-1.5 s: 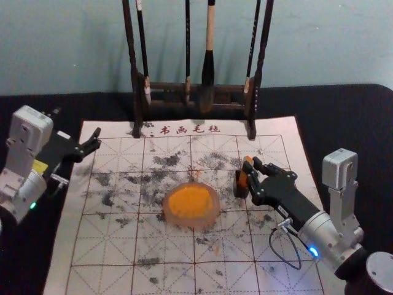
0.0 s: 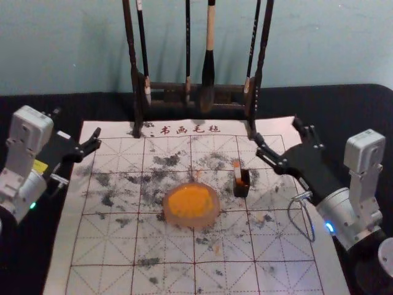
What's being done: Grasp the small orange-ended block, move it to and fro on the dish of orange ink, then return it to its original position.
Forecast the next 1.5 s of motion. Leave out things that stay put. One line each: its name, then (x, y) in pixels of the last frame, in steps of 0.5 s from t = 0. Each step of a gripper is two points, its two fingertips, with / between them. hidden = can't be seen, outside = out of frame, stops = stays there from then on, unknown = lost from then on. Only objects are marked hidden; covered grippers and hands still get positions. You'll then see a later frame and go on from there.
robot's right gripper: (258, 133)/(295, 118) (270, 155)/(306, 139) stops

